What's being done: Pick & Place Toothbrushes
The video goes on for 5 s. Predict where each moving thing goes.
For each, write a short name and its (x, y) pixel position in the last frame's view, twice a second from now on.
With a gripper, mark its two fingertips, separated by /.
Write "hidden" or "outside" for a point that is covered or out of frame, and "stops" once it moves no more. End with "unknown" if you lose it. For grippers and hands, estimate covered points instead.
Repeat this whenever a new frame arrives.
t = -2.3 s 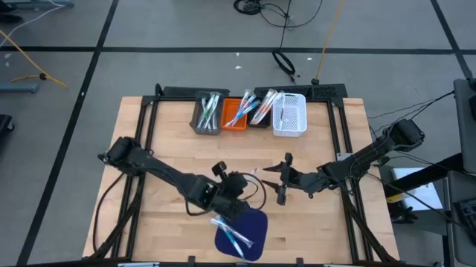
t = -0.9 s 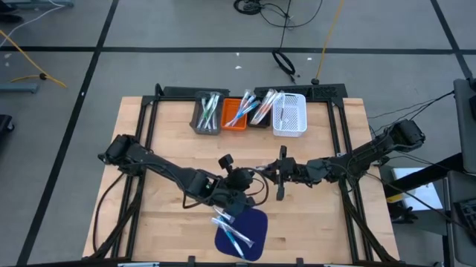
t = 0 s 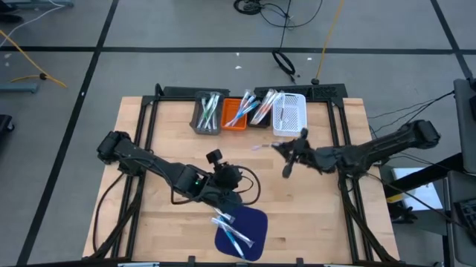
wrapped gray toothbrush: (269, 145) (282, 130) (294, 115) (301, 107) (299, 109) stops
wrapped gray toothbrush: (216, 208) (216, 208) (216, 208) (216, 208) (216, 208) (216, 208) (216, 208) (216, 208) (216, 208) (219, 205) (224, 182)
robot's left gripper: (240, 165)/(242, 170) (237, 167)/(240, 172) (238, 164)/(240, 169) (238, 159)/(241, 164) (238, 160)/(241, 165) (235, 164)/(237, 169) (217, 187)/(217, 192) (206, 200)/(205, 204) (209, 200)/(208, 204) (209, 200)/(208, 203) (216, 186)/(216, 186)
robot's right gripper: (271, 145)/(272, 144) (297, 116)/(297, 116) (303, 111)/(303, 110) (299, 110)/(300, 109) (297, 108)/(304, 105) (287, 116)/(293, 112) (275, 138)/(277, 132) (272, 142)/(275, 134) (272, 143)/(274, 136) stops

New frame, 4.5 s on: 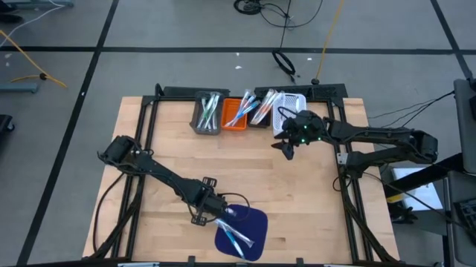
wrapped gray toothbrush: (219, 205) (224, 182) (241, 161) (251, 149) (256, 144) (258, 143) (258, 144) (269, 133) (282, 119) (296, 105) (293, 108)
robot's left gripper: (209, 200)/(208, 203) (216, 186)/(216, 186) (240, 159)/(240, 160) (250, 149)/(251, 150) (257, 146)/(257, 147) (260, 147)/(261, 148) (259, 146)/(261, 150) (250, 143)/(253, 152) stops
robot's right gripper: (271, 145)/(274, 138) (272, 146)/(274, 139) (264, 147)/(265, 139) (261, 149)/(260, 139) (262, 147)/(261, 136) (260, 141)/(260, 139) (260, 141)/(260, 140) (274, 124)/(274, 124) (289, 105)/(289, 105) stops

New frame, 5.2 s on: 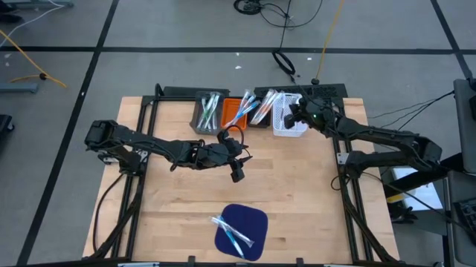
wrapped gray toothbrush: (233, 231) (233, 231) (233, 231) (233, 231) (233, 231) (234, 230) (239, 221) (247, 196) (246, 191) (245, 185) (245, 170)
wrapped blue toothbrush: (231, 237) (231, 237) (231, 237) (231, 237) (231, 237) (231, 237) (231, 236) (234, 207) (232, 197) (232, 191) (234, 179)
dark blue mat: (241, 232) (241, 232) (241, 232) (241, 232) (241, 232) (241, 232) (241, 232) (246, 207) (248, 196) stops
robot's left gripper: (248, 146)/(252, 156) (248, 146)/(252, 156) (240, 171)/(241, 181) (230, 208)/(228, 218) (226, 218)/(224, 228) (226, 220)/(225, 227) (229, 220)/(229, 220) (238, 192)/(238, 192) (237, 194)/(237, 195) (232, 187)/(232, 187) (235, 175)/(235, 175)
robot's right gripper: (290, 104)/(291, 104) (291, 107)/(298, 104) (283, 113)/(291, 108) (278, 121)/(284, 115) (277, 120)/(283, 114) (277, 120)/(283, 114) (277, 120)/(283, 115) (277, 120)/(283, 115) (277, 120)/(283, 115) (277, 120)/(283, 115) (268, 138)/(270, 130)

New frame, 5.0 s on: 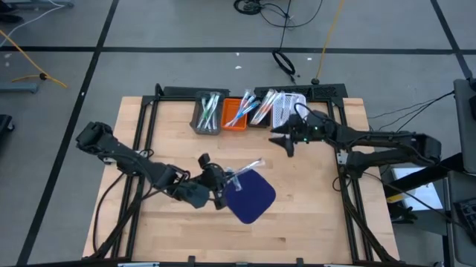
wrapped gray toothbrush: (245, 170) (244, 168) (244, 168) (244, 168) (251, 158) (260, 145) (272, 126) (283, 111) (292, 109) (295, 111) (295, 113)
wrapped blue toothbrush: (234, 179) (234, 178) (234, 178) (234, 178) (240, 177) (246, 176) stops
robot's right gripper: (268, 138)/(270, 130) (265, 159)/(263, 149) (259, 167)/(255, 157) (255, 161)/(254, 159) (256, 161)/(255, 160) (266, 147)/(266, 146) (281, 119)/(281, 118) (290, 104)/(291, 104) (302, 98)/(302, 97) (306, 106)/(306, 106) (300, 110)/(303, 108)

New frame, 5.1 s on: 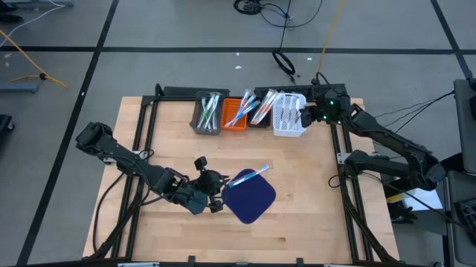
wrapped blue toothbrush: (249, 176) (249, 176) (249, 176) (249, 176) (249, 176) (249, 176) (250, 175) (248, 163) (245, 148) (254, 139) (262, 134)
robot's left gripper: (229, 176)/(230, 179) (229, 176)/(230, 179) (236, 182)/(236, 184) (243, 180)/(245, 184) (243, 176)/(246, 184) (242, 175)/(245, 182) (242, 177)/(243, 181) (243, 180)/(243, 180) (237, 157)/(237, 157) (242, 143)/(242, 143) (252, 142)/(252, 142)
robot's right gripper: (300, 109)/(303, 107) (297, 107)/(305, 103) (292, 114)/(300, 108) (286, 128)/(292, 121) (282, 133)/(287, 126) (281, 133)/(286, 126) (281, 133)/(286, 126) (281, 133)/(286, 126) (281, 133)/(286, 126) (277, 139)/(280, 131) (268, 140)/(269, 131)

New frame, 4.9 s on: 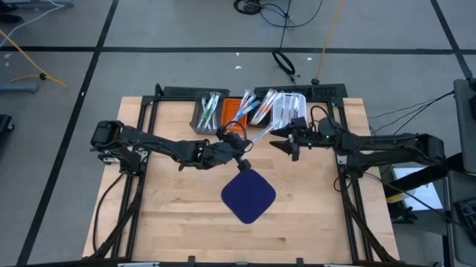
wrapped blue toothbrush: (263, 133) (260, 135) (260, 135) (259, 132) (254, 116) (244, 106) (240, 106) (238, 108) stops
robot's left gripper: (251, 141)/(251, 141) (254, 143)/(254, 143) (254, 143)/(254, 143) (241, 137)/(244, 142) (236, 152)/(239, 159) (234, 154)/(237, 161) (234, 151)/(237, 158) (234, 151)/(237, 158) (234, 151)/(237, 158) (234, 151)/(237, 158) (228, 151)/(231, 158)
robot's right gripper: (270, 141)/(270, 133) (264, 136)/(264, 133) (264, 132)/(264, 132) (265, 131)/(265, 131) (256, 116)/(256, 116) (245, 104)/(245, 104) (238, 104)/(238, 104) (238, 107)/(238, 107) (236, 111)/(238, 110) (235, 111)/(240, 107) (231, 137)/(231, 131)

